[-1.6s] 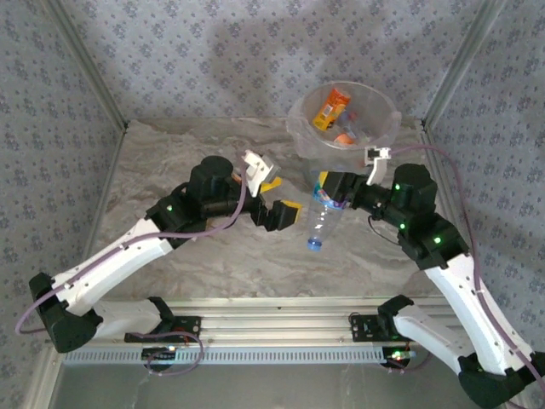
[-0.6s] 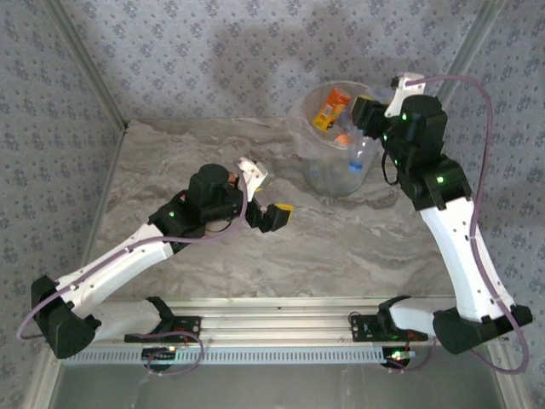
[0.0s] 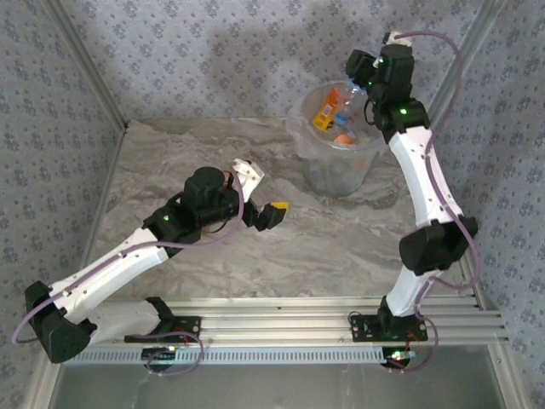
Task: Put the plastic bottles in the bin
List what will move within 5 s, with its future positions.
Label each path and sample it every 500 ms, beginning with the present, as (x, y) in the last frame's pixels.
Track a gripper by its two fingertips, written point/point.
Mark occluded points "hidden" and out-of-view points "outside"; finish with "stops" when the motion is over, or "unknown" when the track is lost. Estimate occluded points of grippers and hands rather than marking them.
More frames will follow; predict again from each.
clear bottle with blue cap: (357, 88) (346, 100) (335, 113) (329, 120) stops
robot's left gripper: (264, 178)/(286, 203) (260, 177)/(284, 202) (260, 177)/(284, 203) (259, 176)/(283, 202) (254, 173)/(279, 196) (231, 165)/(260, 177) (208, 159)/(236, 167) (214, 158)/(237, 174) (214, 164)/(235, 180) (214, 171)/(235, 185) (220, 169)/(235, 178)
robot's right gripper: (358, 55)/(376, 63) (322, 75)/(339, 82) (318, 81)/(340, 90) (330, 78)/(357, 90) (340, 111)/(371, 116) (322, 204)/(350, 204) (323, 217)/(350, 215) (328, 223)/(355, 221) (330, 227)/(357, 225) stops

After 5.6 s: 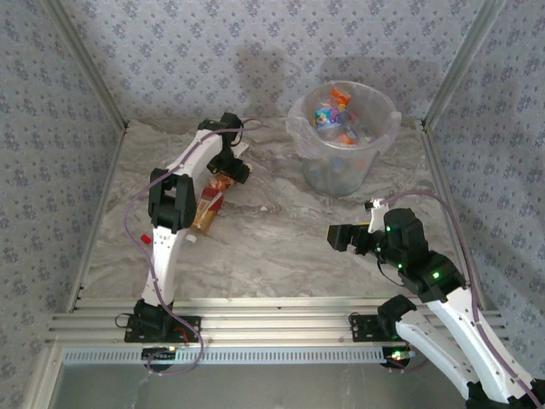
brown coffee bottle: (230, 176) (235, 178) (246, 175) (278, 174) (305, 199) (313, 208) (328, 185) (353, 143) (379, 101) (377, 92) (367, 96)
robot's left gripper: (221, 173)/(240, 181) (223, 187)/(238, 193) (237, 179)/(249, 183) (277, 188)/(287, 191) (306, 207)/(312, 216) (315, 220)/(320, 229) (311, 212)/(320, 231) (288, 189)/(303, 216) (285, 189)/(301, 216) stops
robot's right gripper: (329, 228)/(357, 226) (329, 227)/(356, 225) (329, 224)/(355, 225) (320, 205)/(338, 212) (317, 190)/(331, 197) (318, 184)/(324, 187) (328, 174)/(334, 176) (385, 117)/(396, 120) (391, 74)/(402, 77) (372, 73)/(382, 76) (378, 74)/(386, 79)

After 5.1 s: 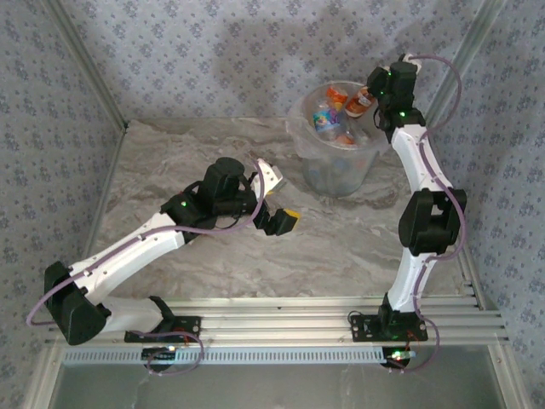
clear bottle with blue cap: (326, 121) (322, 124) (319, 127) stops
brown coffee bottle: (365, 96) (362, 109) (360, 118) stops
red and gold tea bottle: (207, 214) (207, 214) (207, 214) (207, 214) (207, 214) (207, 214) (207, 214) (207, 215) (212, 215) (235, 213) (283, 210)
robot's left gripper: (282, 190)/(299, 216) (282, 190)/(299, 216) (282, 190)/(298, 215) (277, 185)/(294, 209) (261, 175)/(285, 196) (215, 184)/(246, 196) (192, 203)/(221, 209) (191, 215)/(220, 221) (194, 220)/(219, 225) (223, 217)/(241, 218) (276, 216)/(288, 219)
robot's right gripper: (377, 74)/(384, 79) (369, 89)/(382, 98) (372, 91)/(390, 100) (365, 116)/(388, 123) (340, 173)/(364, 174) (331, 208)/(352, 208) (325, 218)/(344, 217) (324, 219)/(344, 218) (324, 219)/(344, 217) (321, 216)/(340, 218) (304, 212)/(323, 215)

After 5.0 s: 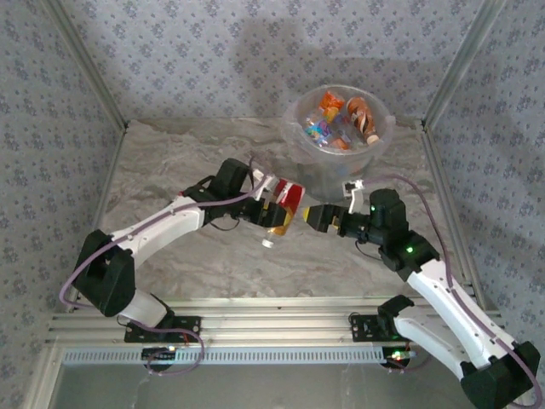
red and gold tea bottle: (284, 210) (299, 219) (304, 219) (320, 202) (362, 146) (360, 111) (349, 111) (343, 122) stops
robot's left gripper: (276, 216)/(288, 219) (294, 226)/(303, 230) (300, 227)/(308, 232) (297, 220)/(309, 231) (271, 191)/(286, 217) (248, 191)/(266, 213) (247, 191)/(265, 213) (247, 192)/(265, 213) (247, 192)/(265, 213) (240, 187)/(260, 207) (225, 183)/(250, 198)
robot's right gripper: (305, 212)/(323, 215) (301, 200)/(322, 203) (300, 199)/(317, 201) (312, 187)/(330, 188) (363, 123)/(391, 126) (352, 87)/(381, 85) (336, 98)/(362, 91) (330, 108)/(362, 97) (333, 103)/(351, 99) (335, 112)/(351, 109) (336, 112)/(357, 110)

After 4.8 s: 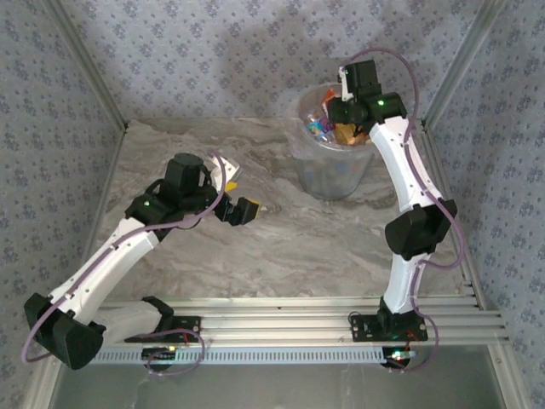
clear bottle with red cap: hidden (170, 216) (170, 216) (171, 216) (173, 217) (195, 215) (243, 207) (292, 198) (307, 206) (318, 203) (377, 149)
robot's left gripper: (236, 186)/(258, 204) (200, 182)/(229, 191) (168, 188)/(198, 191) (163, 201)/(192, 202) (166, 209)/(192, 209) (179, 214)/(196, 215) (226, 194)/(239, 194) (298, 189)/(303, 193) (309, 204)/(313, 209) (305, 202)/(313, 213) (271, 173)/(287, 194)
robot's right gripper: (336, 111)/(354, 109) (337, 119)/(362, 118) (325, 169)/(352, 168) (323, 181)/(347, 180) (327, 187)/(351, 183) (328, 189)/(352, 185) (324, 192)/(344, 194) (315, 187)/(331, 190) (305, 184)/(320, 186) (318, 177)/(329, 180) (394, 123)/(405, 133)

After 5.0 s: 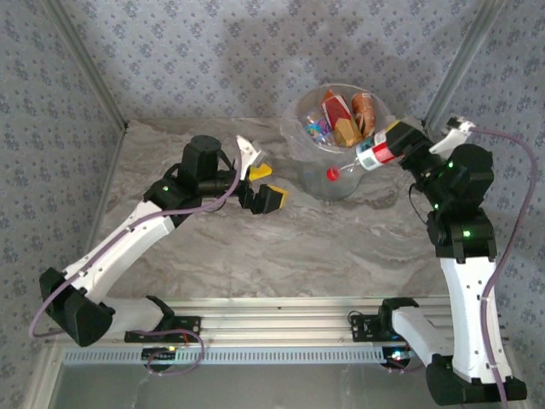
clear bottle with red cap: (377, 149) (368, 128) (360, 119) (355, 130) (351, 137) (341, 132) (334, 124) stops
robot's left gripper: (271, 173)/(287, 194) (271, 178)/(288, 198) (271, 178)/(287, 198) (271, 178)/(287, 199) (272, 179)/(288, 199) (272, 180)/(289, 200) (272, 182)/(289, 201) (272, 182)/(289, 202) (272, 182)/(288, 202) (269, 179)/(287, 200) (243, 166)/(269, 186)
robot's right gripper: (393, 124)/(405, 133) (396, 94)/(401, 109) (378, 100)/(382, 114) (379, 109)/(390, 129) (377, 119)/(395, 133) (368, 127)/(386, 136) (361, 121)/(380, 129) (360, 120)/(381, 129) (362, 120)/(388, 129) (360, 149)/(392, 153) (369, 184)/(402, 188)

